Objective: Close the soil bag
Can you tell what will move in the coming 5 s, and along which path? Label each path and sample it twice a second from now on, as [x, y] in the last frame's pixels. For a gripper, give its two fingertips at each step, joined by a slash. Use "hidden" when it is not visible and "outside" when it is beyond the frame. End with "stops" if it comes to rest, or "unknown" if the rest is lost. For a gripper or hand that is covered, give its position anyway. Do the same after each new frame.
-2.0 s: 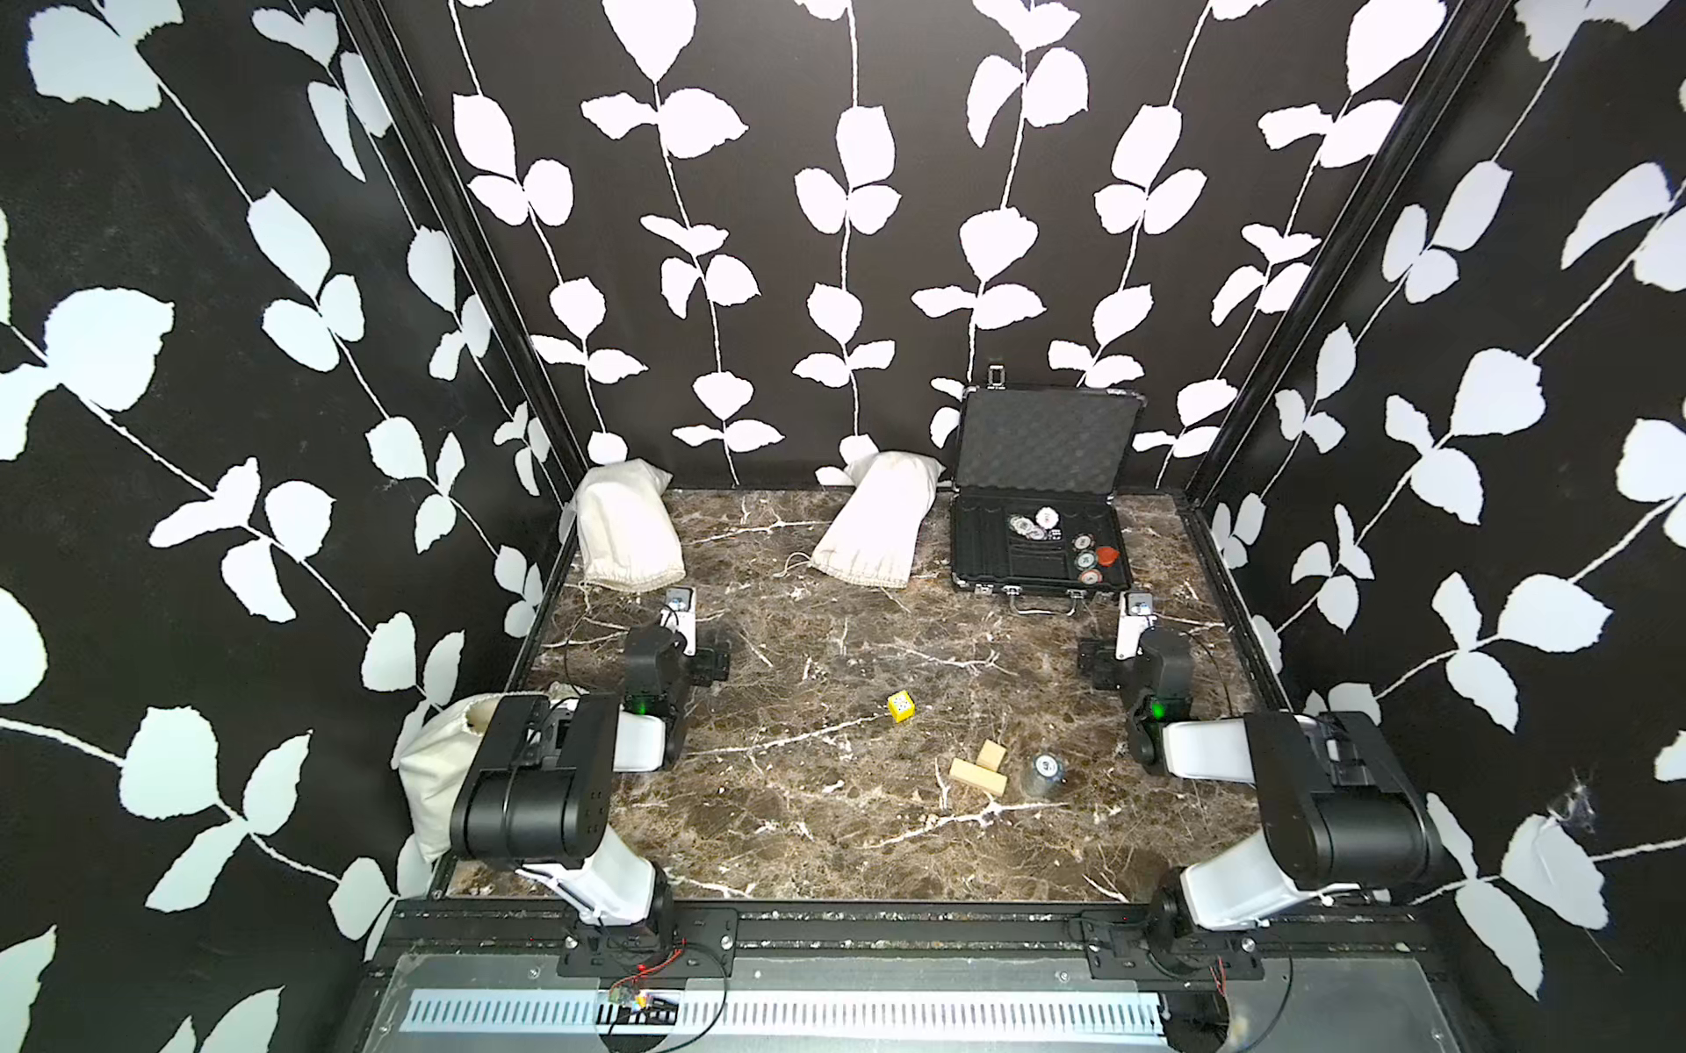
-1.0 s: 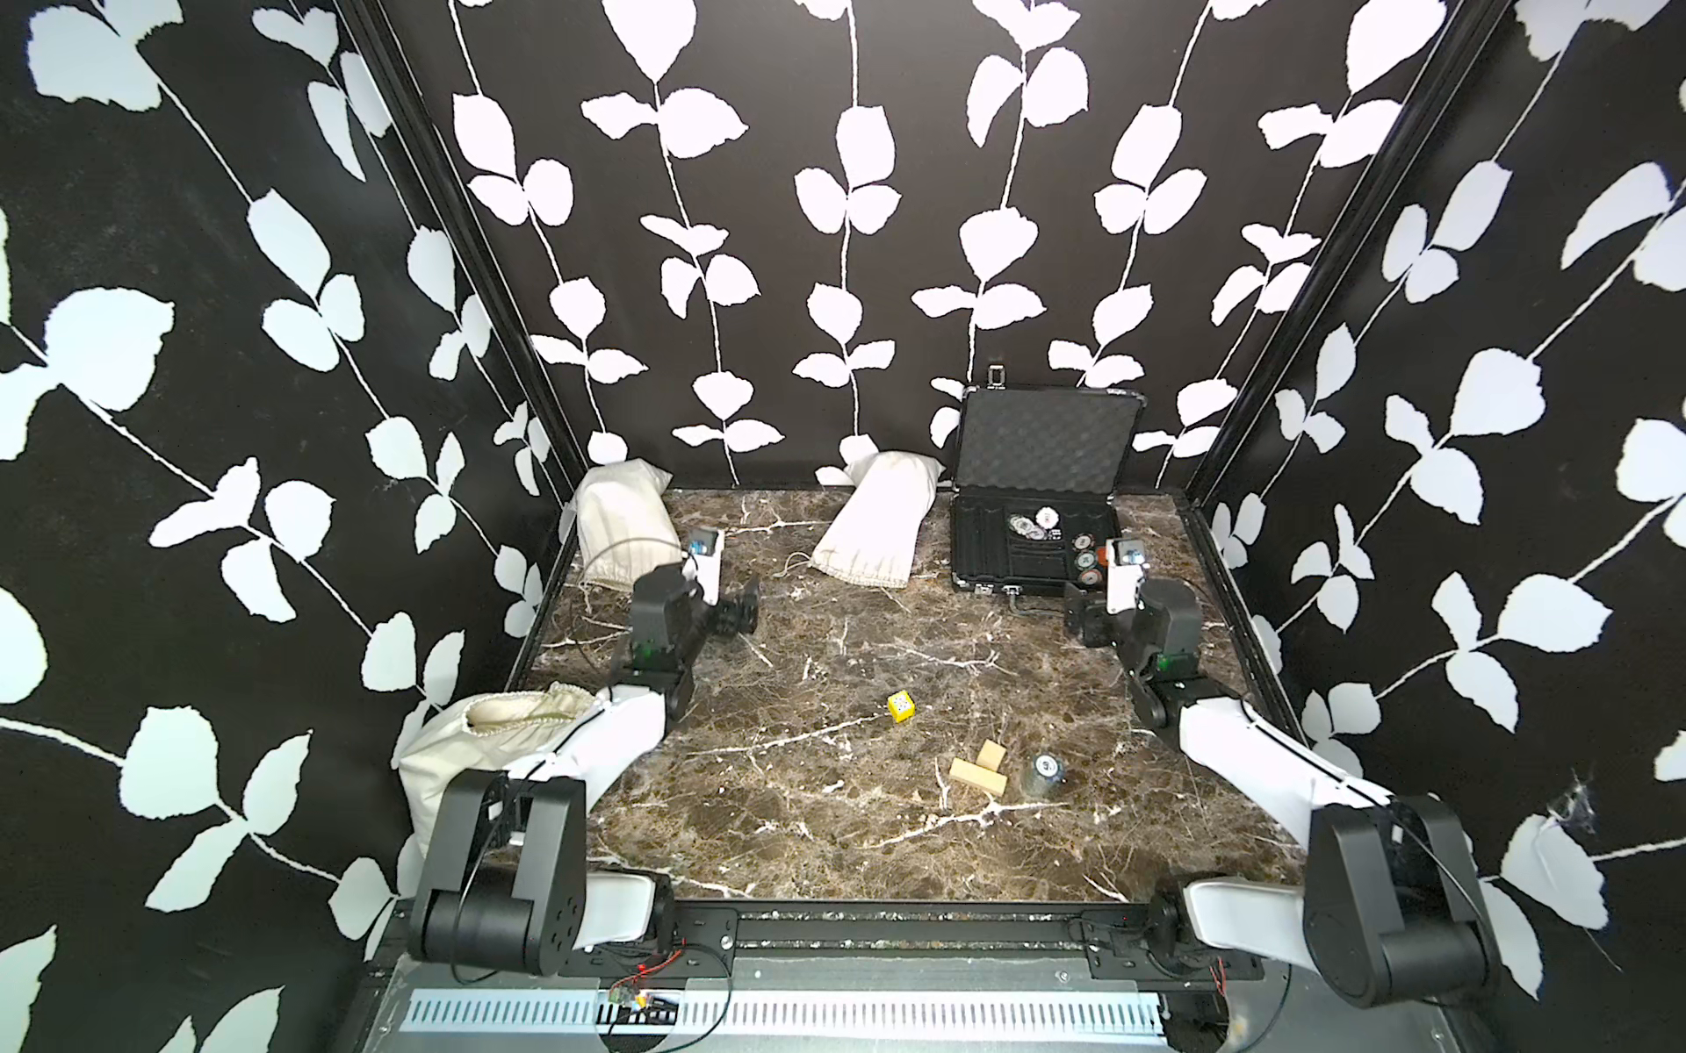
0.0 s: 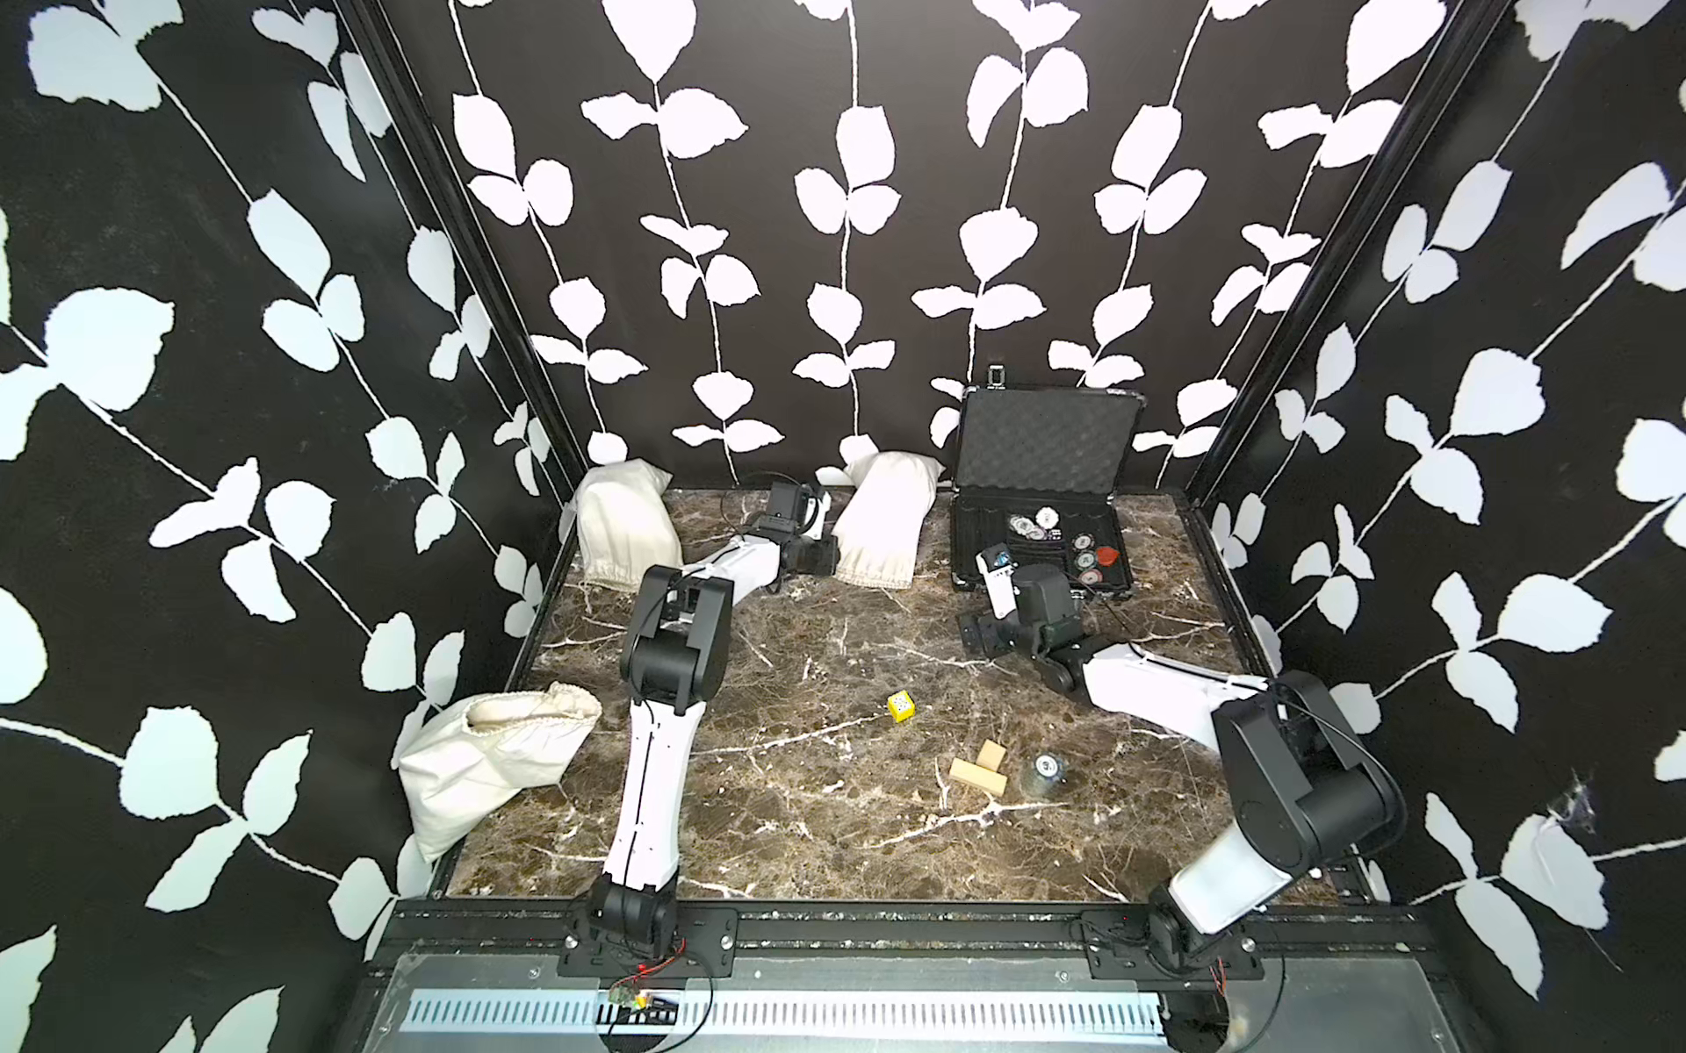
cream cloth drawstring bag: [882, 519] [888, 540] [892, 550] [888, 555] [885, 555] [879, 565] [866, 593] [864, 608] [861, 603] [875, 611] [853, 600]
robot's left gripper: [830, 558]/[842, 559] [861, 576]/[862, 576] [886, 588]/[887, 588] [847, 585]/[874, 596] [865, 609]/[878, 617] [852, 564]/[853, 564] [868, 504]/[869, 504] [868, 501]/[868, 501] [824, 519]/[825, 519] [788, 519]/[789, 520] [785, 471]/[785, 471]
robot's right gripper: [958, 618]/[1010, 593] [912, 627]/[955, 584] [890, 627]/[912, 590] [903, 585]/[903, 585] [902, 587]/[902, 587] [912, 559]/[917, 554] [898, 553]/[928, 520] [848, 534]/[870, 504] [873, 516]/[874, 515] [896, 546]/[910, 531] [860, 549]/[895, 501]

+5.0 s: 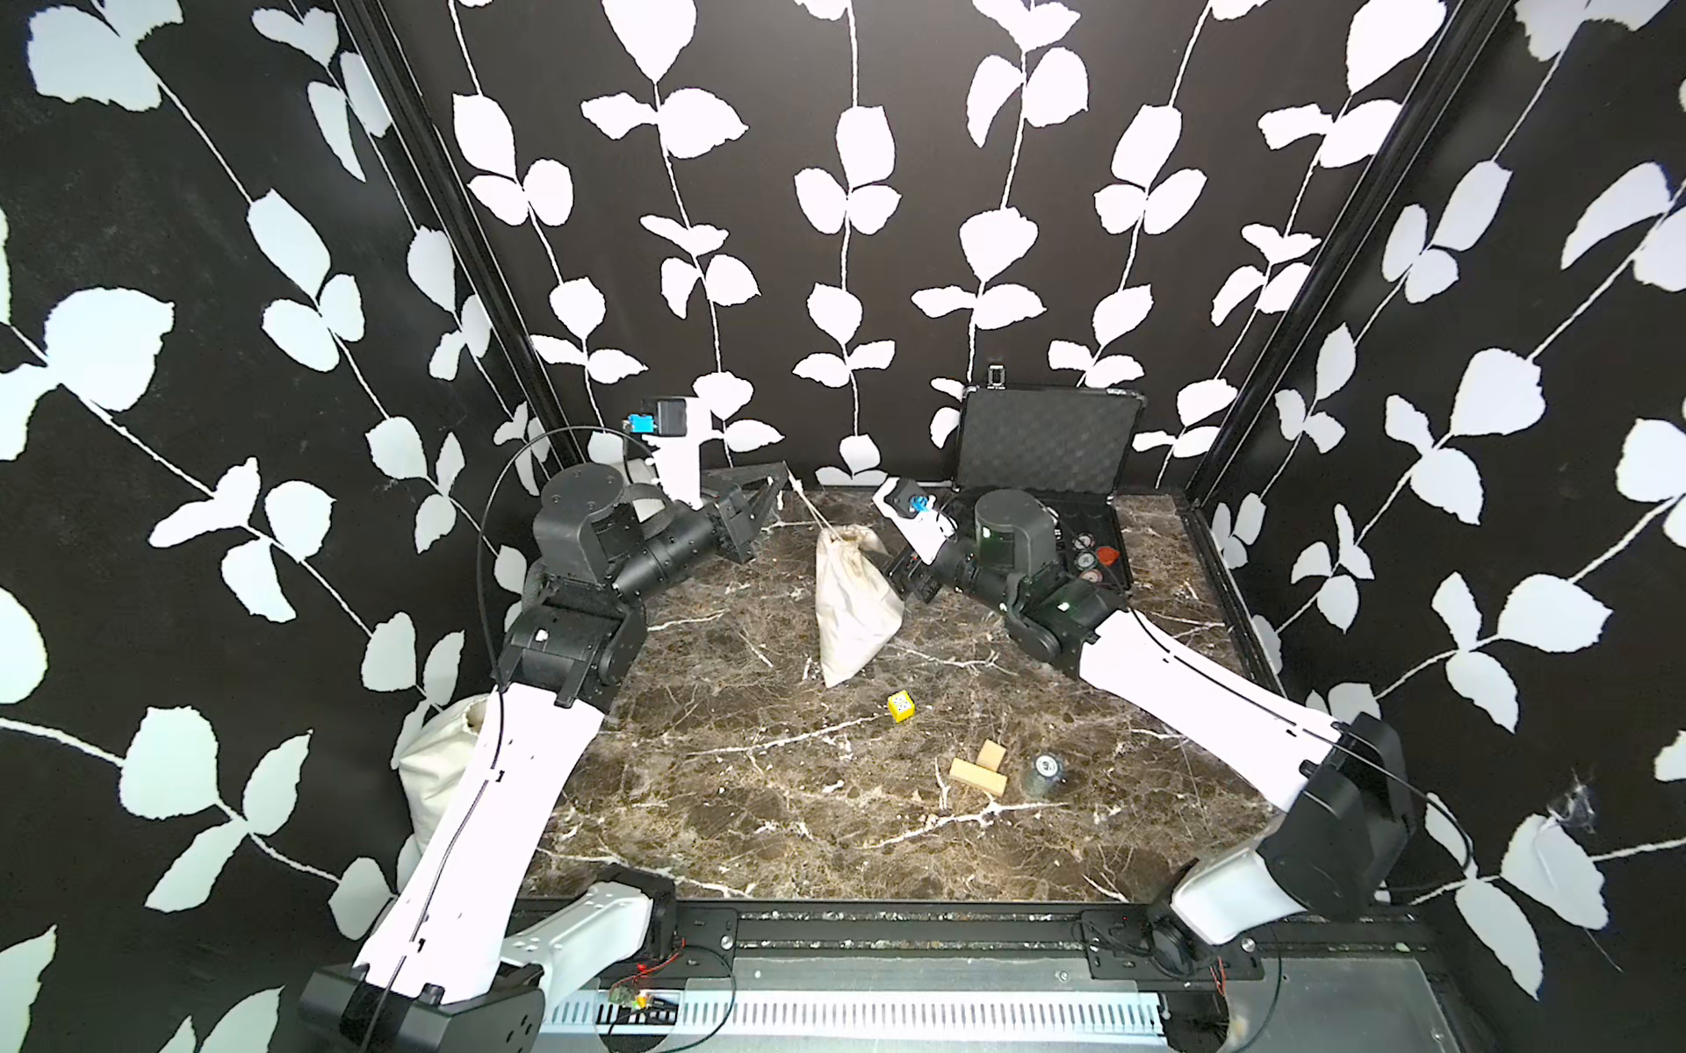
cream cloth drawstring bag: [853, 600] [853, 605] [853, 603] [898, 613] [942, 607] [924, 617] [906, 609] stops
robot's left gripper: [785, 471]/[785, 471] [786, 470]/[786, 470] [769, 483]/[770, 483] [759, 496]/[760, 496] [749, 470]/[749, 470] [774, 456]/[775, 456] [780, 454]/[780, 454] [770, 518]/[805, 532] [838, 549]/[879, 574] [885, 491]/[912, 508] [901, 501]/[902, 502]
robot's right gripper: [860, 549]/[895, 501] [803, 537]/[832, 488] [846, 498]/[847, 497] [908, 538]/[918, 530] [951, 514]/[955, 510] [855, 580]/[887, 536] [802, 493]/[814, 475] [840, 472]/[840, 472] [880, 466]/[880, 466] [884, 462]/[884, 462] [905, 466]/[905, 466]

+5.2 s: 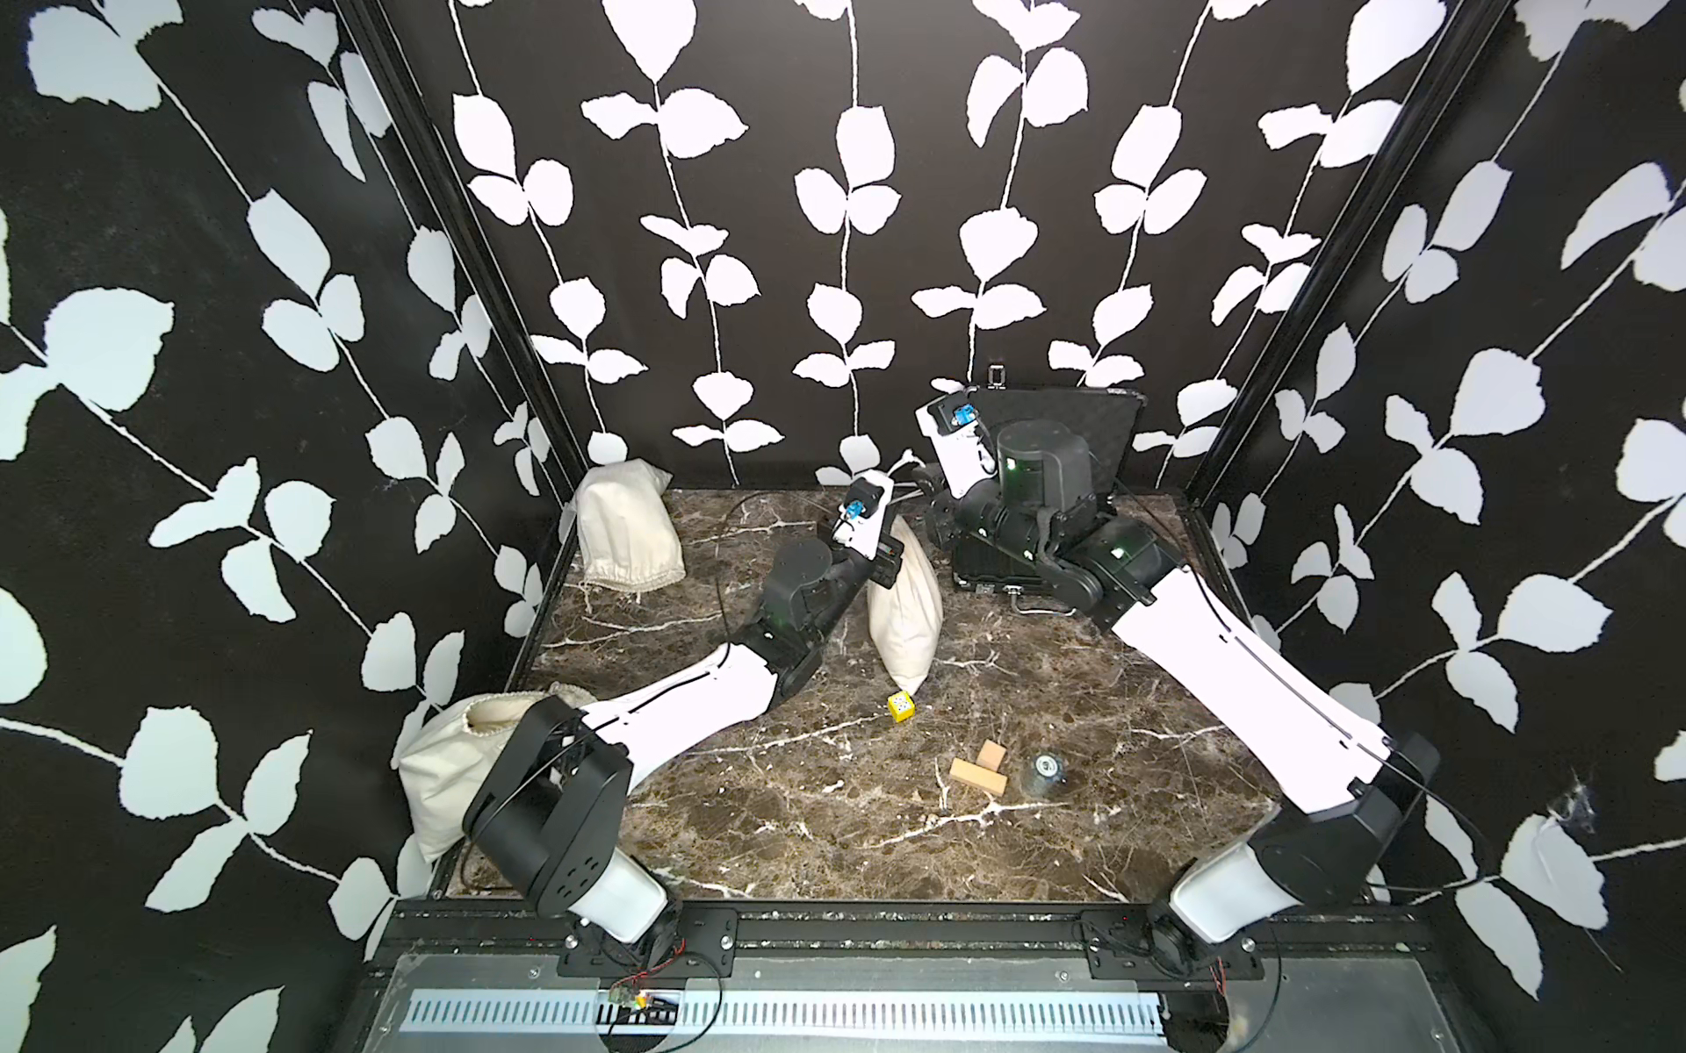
cream cloth drawstring bag: [904, 608] [869, 616] [883, 608] [890, 607] [875, 631] [901, 624] [906, 624] [915, 619] [927, 621] [925, 618] [877, 596]
robot's left gripper: [892, 496]/[893, 497] [896, 502]/[902, 506] [905, 523]/[916, 529] [839, 568]/[856, 575] [841, 566]/[887, 595] [874, 498]/[920, 529] [921, 506]/[944, 522] [939, 510]/[941, 512] [927, 545]/[929, 546] [916, 569]/[932, 576] [855, 573]/[856, 574]
robot's right gripper: [920, 468]/[920, 468] [941, 482]/[941, 482] [984, 492]/[984, 492] [1003, 508]/[1003, 508] [952, 460]/[952, 460] [929, 456]/[929, 456] [934, 452]/[934, 452] [940, 452]/[940, 452] [954, 496]/[954, 496] [1022, 476]/[1022, 476] [996, 512]/[996, 512]

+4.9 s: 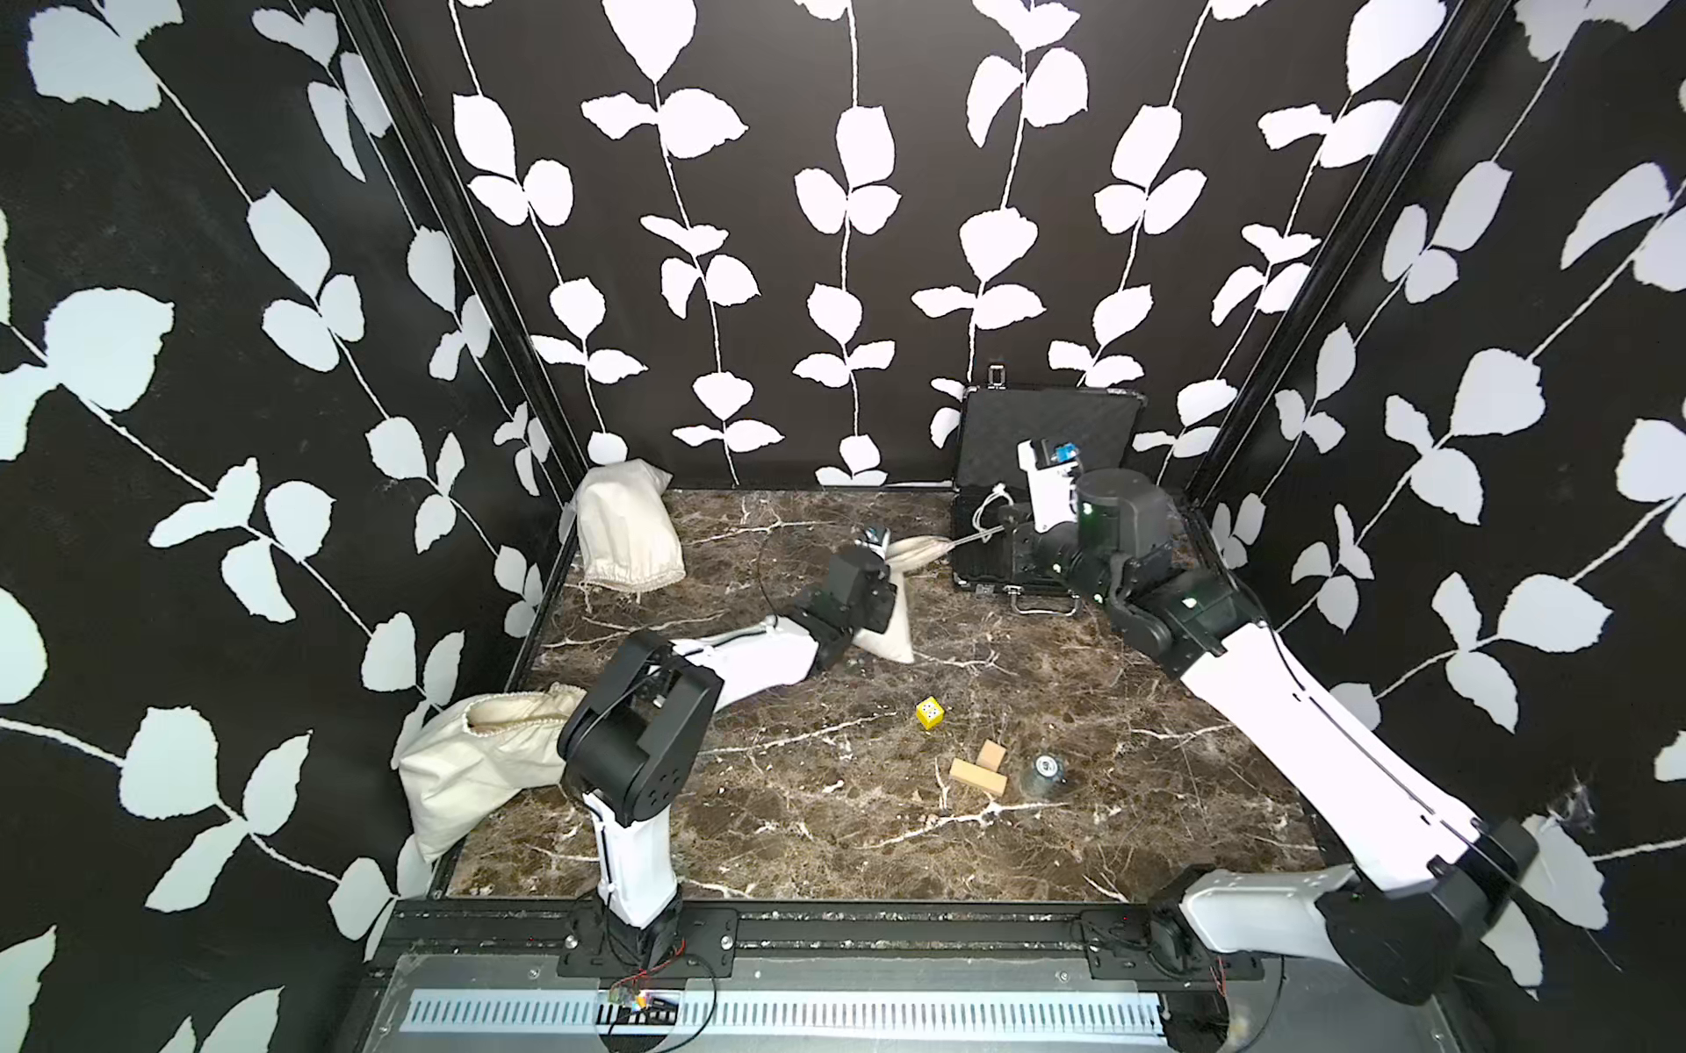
cream cloth drawstring bag: [882, 600] [843, 566] stops
cream cloth drawstring bag: [627, 526] [627, 526] [627, 526] [627, 528] [652, 549] [713, 587] [771, 608] [814, 620] [802, 603] [806, 601] [848, 606]
robot's left gripper: [870, 582]/[871, 582] [823, 540]/[863, 550] [666, 516]/[728, 520] [651, 565]/[695, 563] [691, 593]/[692, 592] [828, 590]/[829, 590] [886, 592]/[886, 592] [864, 584]/[888, 586] [851, 624]/[884, 640] [882, 626]/[915, 640] [884, 628]/[884, 628]
robot's right gripper: [1006, 507]/[1006, 507] [963, 569]/[996, 556] [988, 603]/[1048, 578] [992, 604]/[1051, 578] [992, 603]/[1051, 576] [946, 635]/[996, 597] [891, 632]/[938, 608] [875, 582]/[875, 582] [878, 550]/[878, 550] [880, 550]/[880, 550] [915, 539]/[915, 539]

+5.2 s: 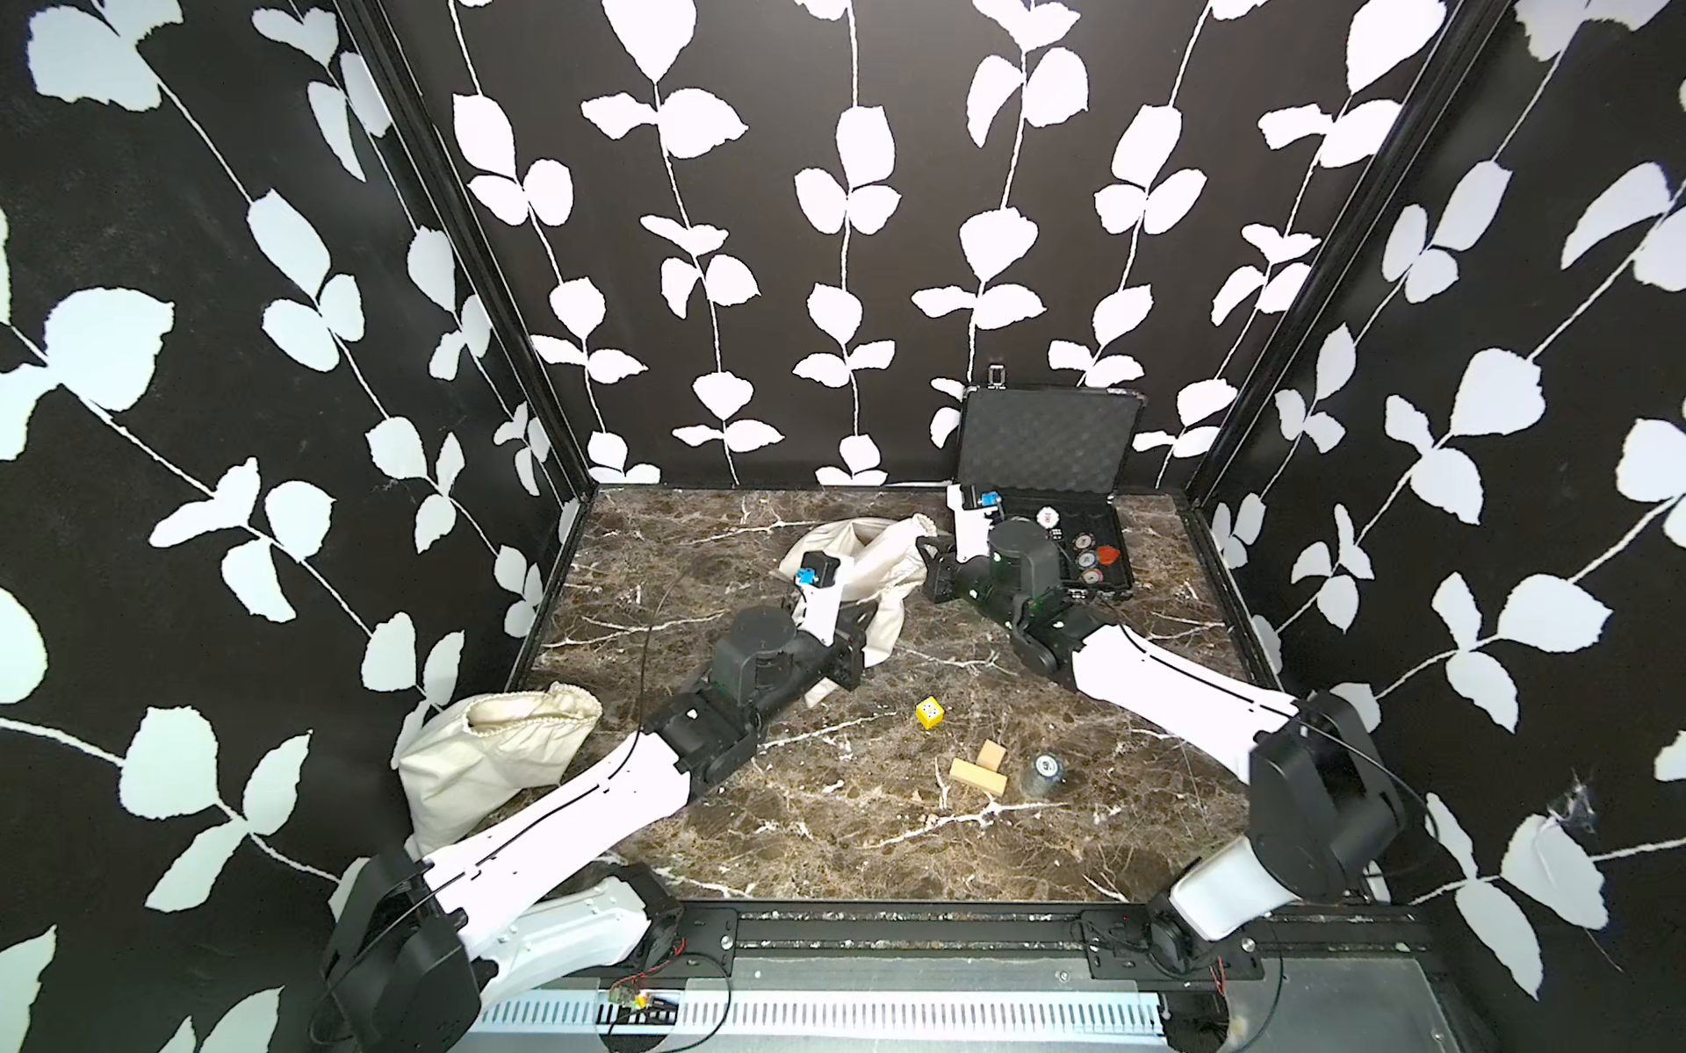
cream cloth drawstring bag: [861, 608] [876, 614] [880, 614] [881, 611] [931, 609] [973, 611] [953, 628] [939, 642] [947, 640] [958, 636] [973, 630]
robot's left gripper: [876, 607]/[876, 607] [899, 544]/[899, 544] [907, 541]/[907, 542] [860, 535]/[861, 535] [812, 526]/[813, 527] [794, 532]/[795, 532] [766, 503]/[766, 503] [767, 501]/[768, 501] [748, 518]/[749, 518] [760, 540]/[761, 540] [769, 537]/[770, 537]
robot's right gripper: [922, 537]/[923, 537] [942, 557]/[981, 531] [892, 563]/[914, 533] [892, 520]/[897, 514] [944, 508]/[949, 502] [958, 552]/[966, 544] [917, 590]/[945, 555] [827, 568]/[855, 528] [855, 537]/[855, 537] [933, 535]/[938, 530] [963, 534]/[967, 530]

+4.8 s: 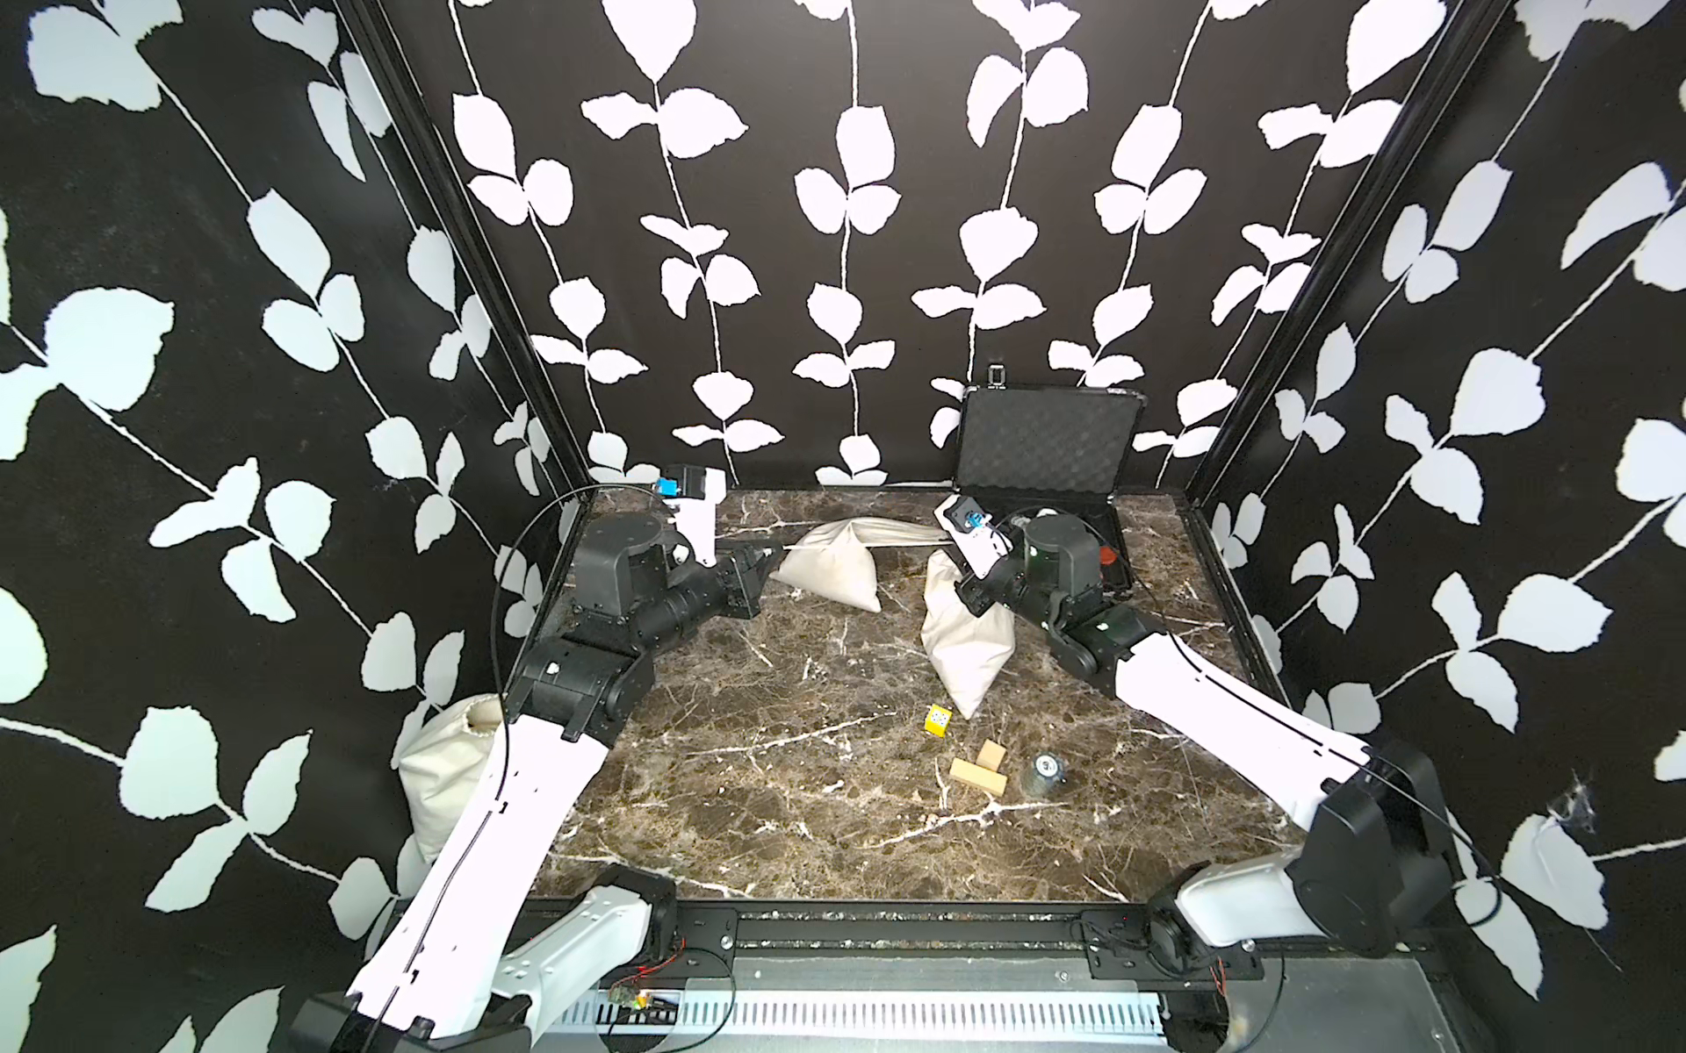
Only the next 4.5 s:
cream cloth drawstring bag: [967, 632] [983, 633] [988, 658] [1004, 650] [1021, 674] [1035, 682] stops
large cream cloth bag: [485, 756] [485, 756] [485, 756] [485, 756] [485, 756] [485, 756] [485, 756] [484, 758] [502, 761] [612, 717]
robot's left gripper: [769, 542]/[769, 542] [776, 521]/[776, 521] [767, 546]/[768, 546] [788, 561]/[788, 561] [809, 585]/[809, 584] [853, 606]/[854, 606] [677, 572]/[736, 565] [481, 668]/[572, 649] [557, 721]/[600, 706] [682, 650]/[682, 650]
robot's right gripper: [951, 543]/[955, 538] [989, 522]/[995, 516] [976, 538]/[980, 533] [1000, 557]/[1004, 553] [1009, 576]/[1013, 573] [1038, 610]/[1042, 607] [1128, 588]/[1184, 583] [1069, 599]/[1135, 589] [1060, 604]/[1124, 592] [1053, 605]/[1116, 591]

